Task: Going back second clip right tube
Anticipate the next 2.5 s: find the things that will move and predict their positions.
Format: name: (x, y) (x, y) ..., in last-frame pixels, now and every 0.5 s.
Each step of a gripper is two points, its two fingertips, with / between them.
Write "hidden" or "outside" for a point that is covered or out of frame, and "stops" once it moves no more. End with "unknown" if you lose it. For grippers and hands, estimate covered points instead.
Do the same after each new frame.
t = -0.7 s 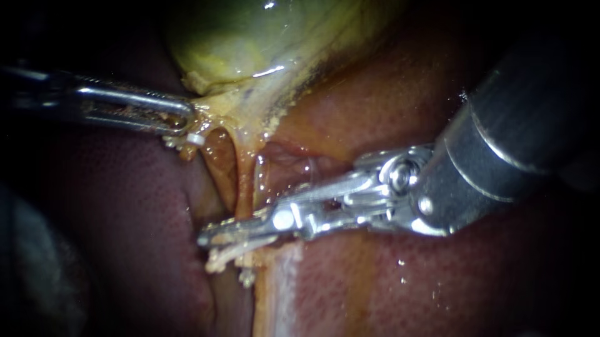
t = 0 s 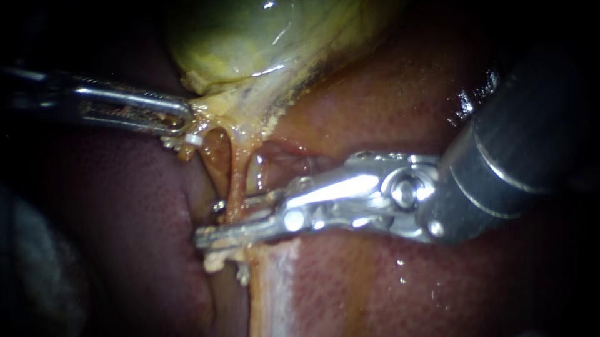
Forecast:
white surgical clip: (234, 225) (243, 235) (246, 236) (251, 229) stops
right gripper: (215, 206)/(196, 240) (221, 213)/(204, 259) (222, 214)/(207, 265) (248, 196)/(236, 252) (301, 179)/(294, 240) (353, 163)/(351, 229)

